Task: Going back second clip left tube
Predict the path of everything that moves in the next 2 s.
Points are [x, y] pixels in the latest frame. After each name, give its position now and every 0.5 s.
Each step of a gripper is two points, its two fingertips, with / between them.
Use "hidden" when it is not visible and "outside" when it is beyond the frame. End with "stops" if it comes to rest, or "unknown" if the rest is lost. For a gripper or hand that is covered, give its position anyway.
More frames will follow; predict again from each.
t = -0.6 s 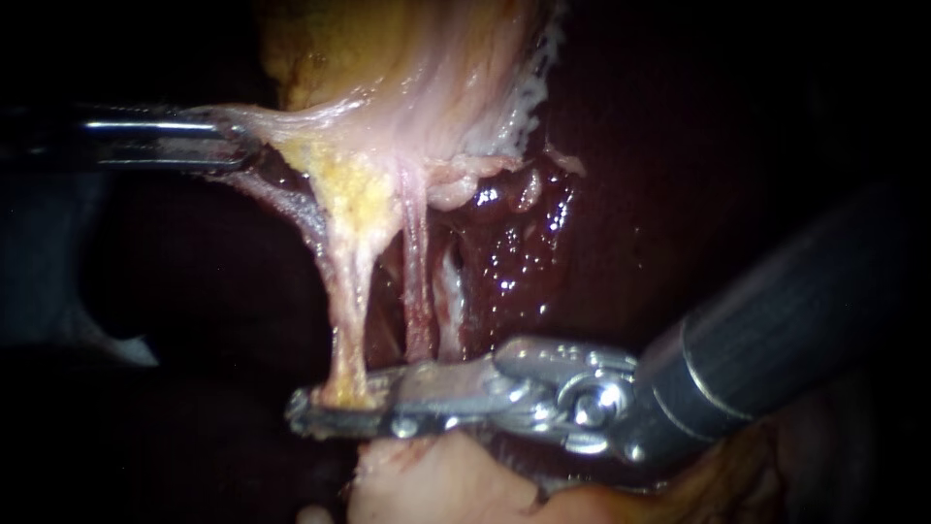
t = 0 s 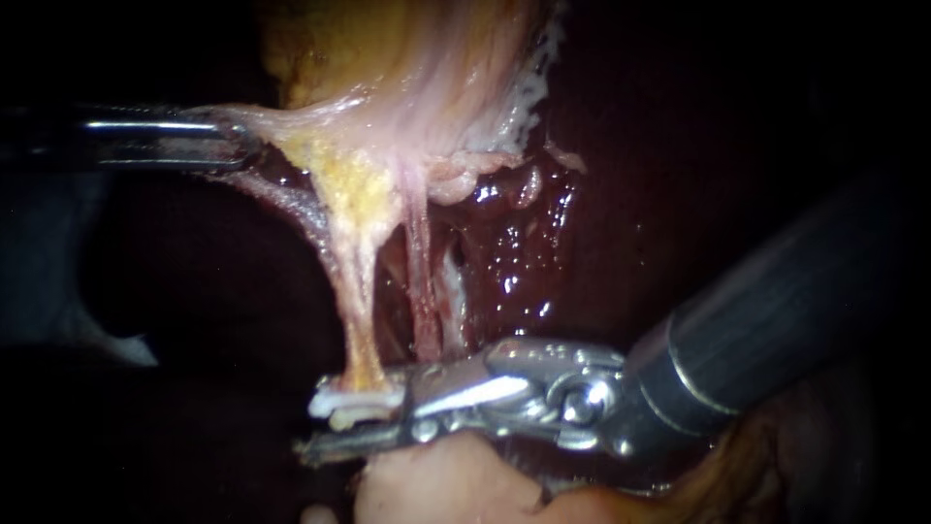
white surgical clip: [358, 399] [361, 384] [364, 368] [367, 363] [379, 360]
left gripper: [274, 138]/[271, 157] [272, 138]/[269, 157] [271, 138]/[268, 157] [277, 139]/[274, 158] [310, 143]/[306, 162]
right gripper: [320, 386]/[300, 451] [405, 339]/[392, 419] [491, 293]/[485, 388] [549, 253]/[545, 351] [552, 255]/[548, 351]

